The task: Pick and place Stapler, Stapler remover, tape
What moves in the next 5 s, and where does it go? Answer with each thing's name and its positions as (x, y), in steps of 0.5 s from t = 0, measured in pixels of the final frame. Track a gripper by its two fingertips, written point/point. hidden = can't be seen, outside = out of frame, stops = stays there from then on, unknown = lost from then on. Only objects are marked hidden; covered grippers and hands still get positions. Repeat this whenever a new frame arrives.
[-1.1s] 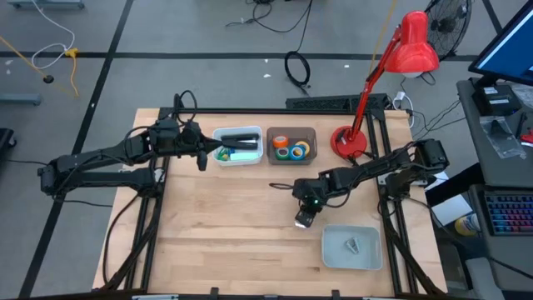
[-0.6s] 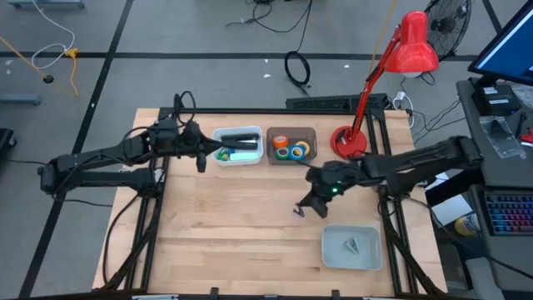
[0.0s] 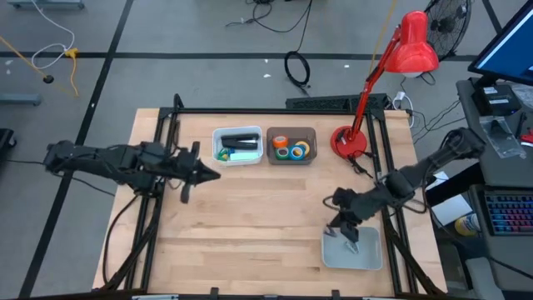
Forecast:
small purple staple remover: (330, 232) (341, 247) hidden hidden (331, 245) stops
robot's left gripper: (223, 174)/(223, 175) (210, 177)/(210, 178) (205, 180)/(205, 181) (197, 180)/(196, 182) (195, 182)/(194, 183) (195, 182)/(194, 183) (195, 181)/(194, 182) (195, 181)/(194, 182) (194, 180)/(194, 181) (197, 176)/(197, 177) (202, 180)/(202, 181)
robot's right gripper: (330, 224)/(330, 224) (342, 240)/(342, 240) (343, 249)/(343, 249) (337, 249)/(337, 249) (340, 247)/(341, 246) (339, 250)/(341, 248) (331, 208)/(331, 208) (324, 170)/(324, 170) (345, 162)/(345, 162) (346, 162)/(346, 162) (338, 168)/(338, 168)

